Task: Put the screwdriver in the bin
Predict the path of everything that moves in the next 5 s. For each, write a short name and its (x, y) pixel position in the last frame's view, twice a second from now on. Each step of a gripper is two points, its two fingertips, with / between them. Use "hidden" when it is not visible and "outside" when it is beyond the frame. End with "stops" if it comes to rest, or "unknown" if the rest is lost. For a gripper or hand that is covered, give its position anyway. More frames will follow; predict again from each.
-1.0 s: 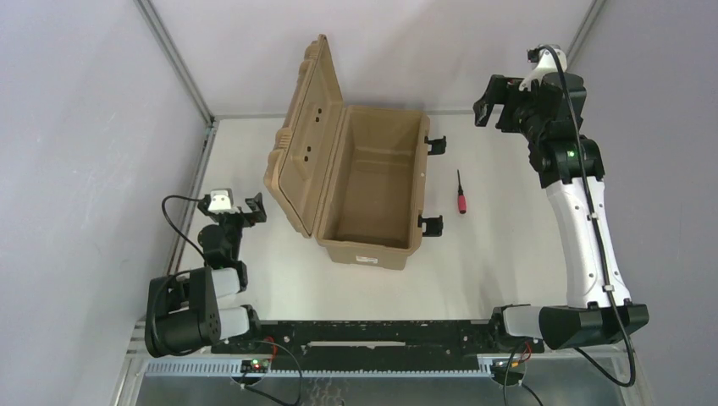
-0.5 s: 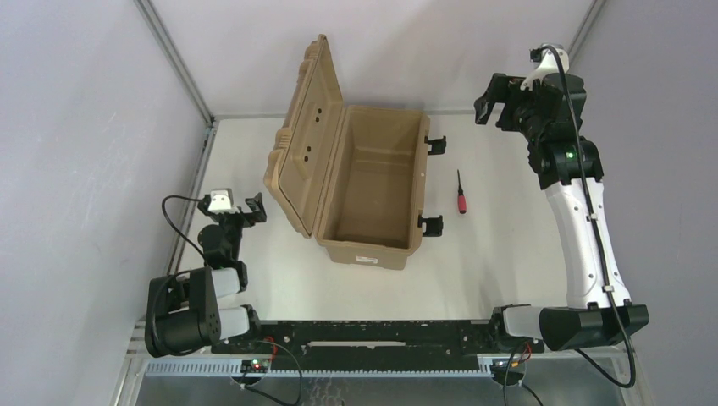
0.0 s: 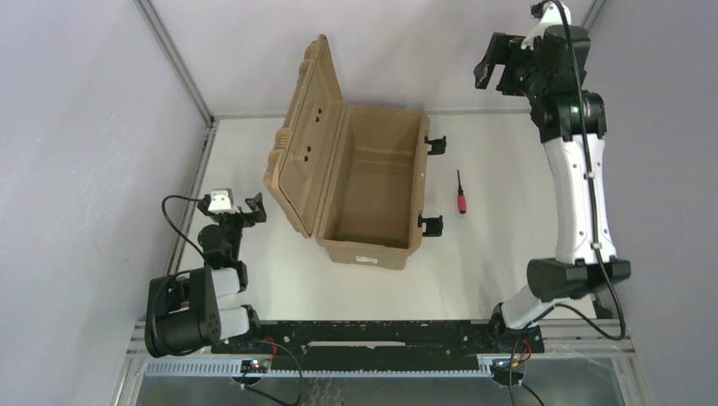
red-handled screwdriver: (461, 194) (461, 194) (461, 194) (461, 194) (461, 194) (463, 194) (465, 192) (466, 170) (465, 146) (448, 122) (406, 116)
right gripper: (479, 87)/(503, 92) (466, 113)/(494, 116) (458, 175)/(486, 179) (454, 194)/(477, 196) (456, 201)/(471, 203) (459, 201)/(468, 203) (460, 200)/(469, 202) (460, 176)/(468, 181) (460, 152)/(468, 159) (441, 127)/(450, 135) (398, 124)/(408, 131)

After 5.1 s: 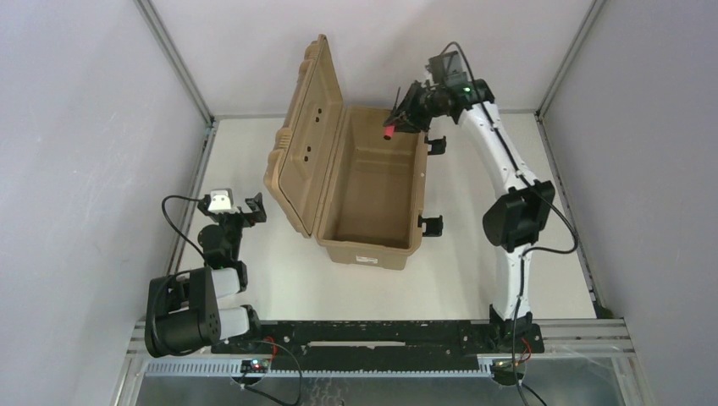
red-handled screwdriver: (393, 117) (381, 155) (380, 173) (381, 184) stops
right gripper: (385, 124)/(395, 131) (374, 160)/(384, 165) (374, 177)/(385, 181) (375, 190)/(386, 192) (374, 193)/(388, 195) (370, 193)/(391, 194) (368, 167)/(394, 168) (373, 138)/(404, 138) (403, 126)/(432, 126) (445, 135)/(474, 137) (457, 169)/(483, 173)

